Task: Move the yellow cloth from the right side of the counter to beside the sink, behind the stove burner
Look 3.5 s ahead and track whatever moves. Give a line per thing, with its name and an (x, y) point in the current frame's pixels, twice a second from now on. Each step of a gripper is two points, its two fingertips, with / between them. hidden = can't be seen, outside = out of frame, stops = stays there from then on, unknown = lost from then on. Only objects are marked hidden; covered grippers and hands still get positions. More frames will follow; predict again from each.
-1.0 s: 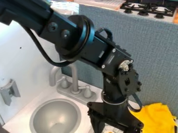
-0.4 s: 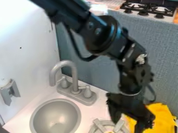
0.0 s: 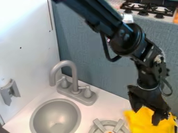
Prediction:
yellow cloth: (152, 121) (152, 121) (152, 121) (150, 121) (135, 115) (113, 109) (103, 109) (103, 109)
black robot gripper: (136, 112)/(155, 125) (140, 114)/(156, 127) (140, 119)/(155, 130) (138, 121)/(152, 132) (120, 112)/(135, 121) (97, 107)/(114, 111) (94, 110)/(112, 111) (107, 103)/(126, 107)

